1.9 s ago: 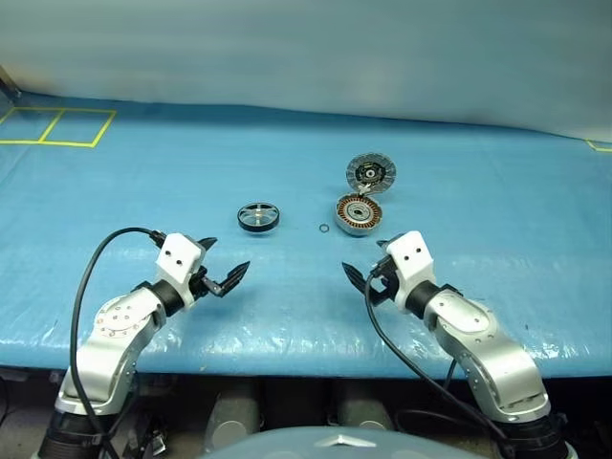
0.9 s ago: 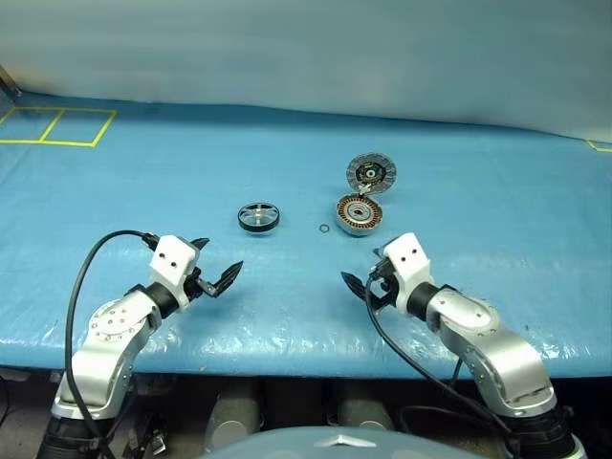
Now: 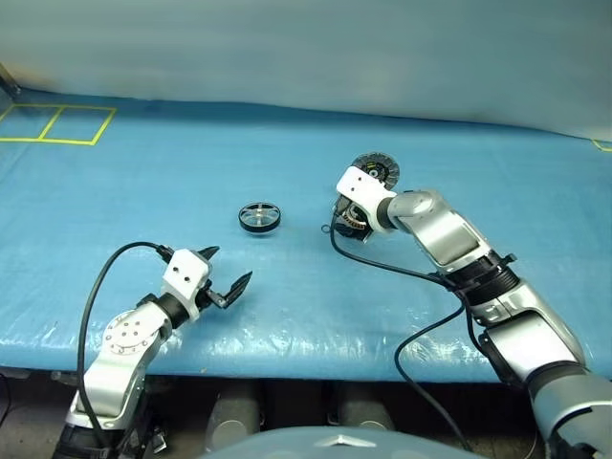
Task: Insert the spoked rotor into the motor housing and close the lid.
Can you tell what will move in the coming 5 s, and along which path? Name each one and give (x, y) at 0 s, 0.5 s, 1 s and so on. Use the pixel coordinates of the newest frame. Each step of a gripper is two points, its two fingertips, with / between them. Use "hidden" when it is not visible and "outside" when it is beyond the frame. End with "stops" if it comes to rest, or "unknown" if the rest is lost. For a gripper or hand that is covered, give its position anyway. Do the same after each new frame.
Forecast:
motor housing with copper coils: (359, 214) (359, 214) (359, 214) (347, 244) (327, 267) (311, 275) stops
round silver housing lid: (371, 173) (371, 173) (371, 173) (362, 202) (342, 228) (308, 232) (301, 231) stops
right gripper: (335, 227)/(351, 199) (340, 239)/(354, 208) (340, 228)/(350, 209) (334, 260)/(342, 241) (314, 289)/(324, 266) (285, 298)/(307, 266) (344, 262)/(372, 230) (334, 247)/(359, 219) (318, 242)/(334, 219) (316, 239)/(321, 228) (347, 243)/(350, 237)

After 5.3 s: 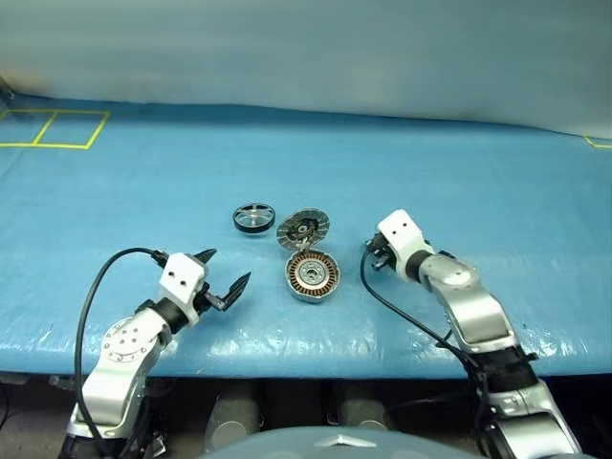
left gripper: (216, 250)/(251, 273) (226, 251)/(259, 276) (235, 256)/(268, 283) (246, 262)/(276, 292) stops
right gripper: (365, 245)/(367, 242) (351, 252)/(353, 249) (324, 262)/(327, 259) (302, 273)/(305, 270) (303, 273)/(305, 270) (303, 273)/(306, 270) (302, 269)/(305, 266) (303, 271)/(306, 268) (303, 273)/(315, 262) (298, 273)/(319, 257) (299, 275)/(310, 265)

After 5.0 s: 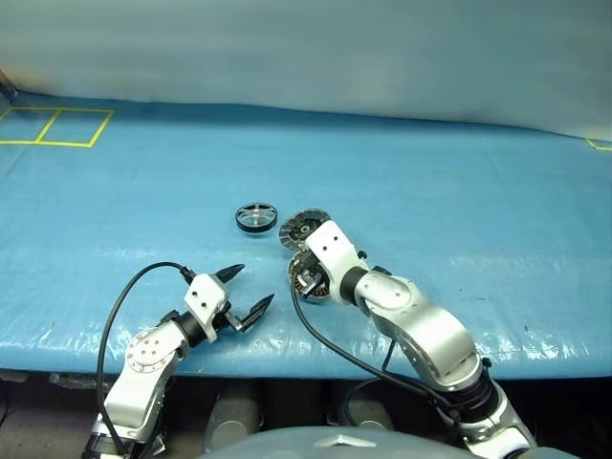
spoked rotor with black rim: (256, 217) (256, 217) (256, 217) (256, 217) (256, 217) (256, 217) (257, 218) (255, 221) (252, 220) (272, 235) (297, 254)
left gripper: (245, 265)/(274, 295) (245, 265)/(274, 295) (237, 260)/(267, 288) (217, 248)/(249, 270) (222, 219)/(248, 240) (240, 203)/(259, 222) (251, 202)/(264, 221) (252, 208)/(263, 227) (251, 215)/(257, 224) (270, 228)/(274, 239) (294, 243)/(298, 259)
right gripper: (299, 275)/(310, 265) (307, 275)/(312, 269) (311, 273)/(314, 271) (312, 273)/(315, 271) (320, 277)/(321, 275) (322, 275)/(323, 272) (323, 273)/(325, 270) (321, 272)/(323, 269) (318, 272)/(320, 269) (324, 283)/(326, 280) (332, 297)/(334, 295)

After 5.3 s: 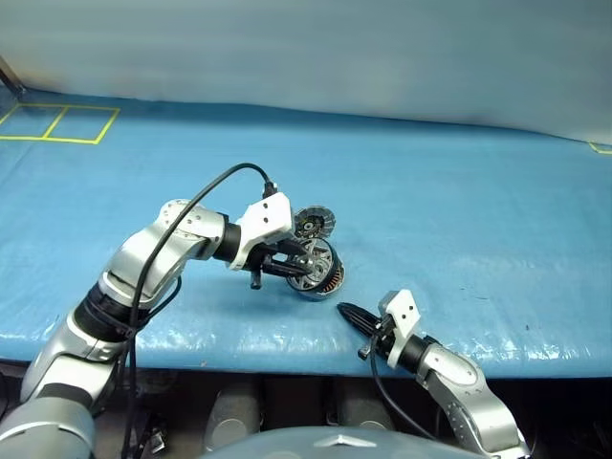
round silver housing lid: (310, 226) (313, 227) (313, 227) (313, 227) (313, 227) (313, 227) (313, 227) (313, 227) (313, 227) (317, 241) (323, 268)
left gripper: (308, 252)/(312, 271) (316, 253)/(317, 270) (317, 256)/(319, 272) (317, 256)/(319, 271) (318, 257)/(319, 273) (318, 251)/(321, 282) (347, 262)/(348, 273) (288, 181)/(290, 184) (298, 190)/(300, 192) (326, 230)/(327, 234) (322, 263)/(323, 267)
right gripper: (337, 306)/(339, 303) (335, 303)/(337, 300) (335, 302)/(337, 299) (335, 303)/(337, 300) (336, 303)/(338, 300) (336, 304)/(338, 301) (347, 302)/(349, 300) (348, 290)/(350, 287) (347, 301)/(350, 299) (351, 305)/(354, 302) (348, 297)/(351, 296)

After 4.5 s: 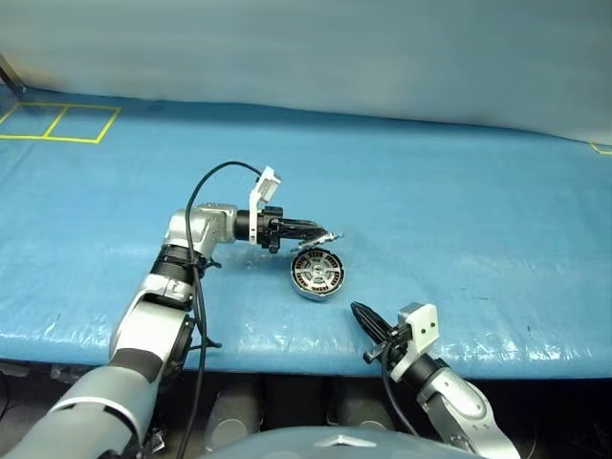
round silver housing lid: (317, 241) (323, 268) (319, 268) (319, 268) (319, 268) (319, 268) (315, 271) (316, 265) stops
left gripper: (326, 230)/(327, 234) (322, 263)/(323, 267) (319, 258)/(320, 261) (286, 254)/(287, 257) (271, 272)/(273, 274) (275, 273)/(277, 275) (279, 272)/(281, 274) (279, 271)/(281, 273) (277, 273)/(279, 275) (277, 273)/(279, 276) (277, 267)/(279, 270)
right gripper: (351, 305)/(354, 302) (348, 297)/(351, 296) (369, 271)/(373, 269) (331, 254)/(354, 239) (309, 270)/(333, 238) (304, 281)/(323, 250) (301, 279)/(319, 252) (305, 274)/(319, 246) (302, 274)/(318, 247) stops

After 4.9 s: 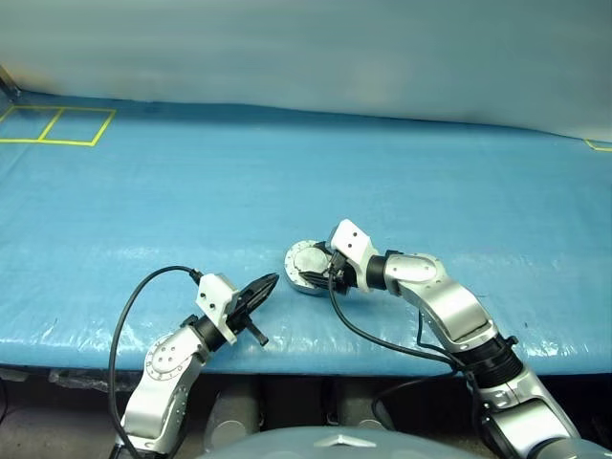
motor housing with copper coils: (312, 269) (312, 269) (312, 269) (312, 269) (312, 269) (312, 270) (313, 271) (318, 273) (320, 273) (314, 271) (306, 281)
round silver housing lid: (312, 263) (312, 263) (312, 263) (312, 263) (312, 264) (313, 264) (314, 265) (319, 266) (320, 267) (314, 264) (305, 274)
left gripper: (276, 273)/(278, 276) (280, 243)/(282, 246) (295, 246)/(296, 249) (298, 249)/(299, 252) (298, 249)/(299, 252) (298, 249)/(299, 252) (298, 249)/(299, 251) (304, 251)/(305, 254) (305, 251)/(306, 255) (299, 251)/(300, 254) (300, 250)/(301, 253)
right gripper: (298, 273)/(314, 245) (298, 273)/(314, 245) (298, 273)/(314, 246) (298, 274)/(314, 247) (299, 275)/(314, 247) (299, 275)/(315, 247) (299, 275)/(316, 247) (319, 278)/(342, 264) (326, 269)/(340, 274) (333, 266)/(336, 276) (324, 276)/(329, 285)

